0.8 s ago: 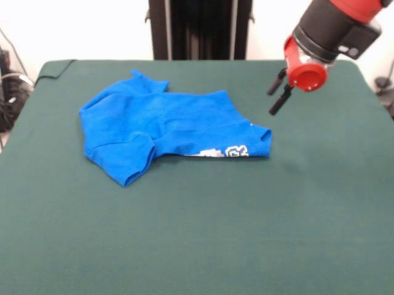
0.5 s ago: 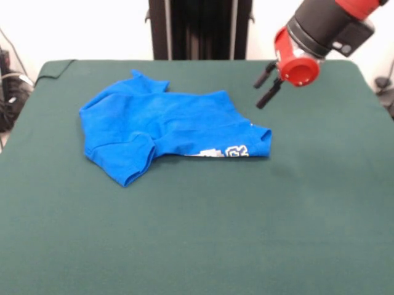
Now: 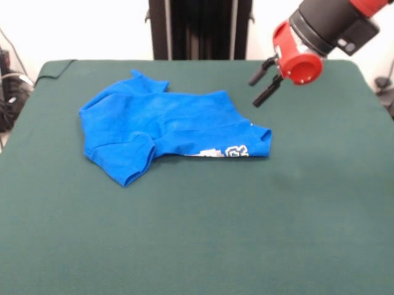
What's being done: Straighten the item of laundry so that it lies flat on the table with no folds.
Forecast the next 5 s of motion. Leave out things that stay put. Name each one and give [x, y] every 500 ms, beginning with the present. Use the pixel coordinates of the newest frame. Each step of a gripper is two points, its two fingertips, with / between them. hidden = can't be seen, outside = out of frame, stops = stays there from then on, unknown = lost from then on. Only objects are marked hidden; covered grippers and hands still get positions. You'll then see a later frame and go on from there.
gripper: [251, 103]/[249, 87] [251, 122]/[248, 106] [252, 140]/[248, 123] [257, 149]/[253, 133] [257, 150]/[253, 134] [245, 155]/[241, 138] [230, 154]/[226, 138] [235, 156]/[232, 140] [247, 158]/[243, 142] [251, 149]/[248, 133] [264, 141]/[262, 126]

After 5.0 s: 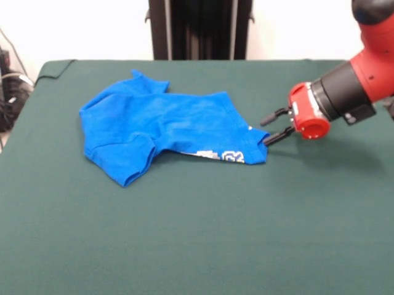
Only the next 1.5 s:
gripper: [262, 141]/[260, 126] [273, 149]/[272, 136] stops

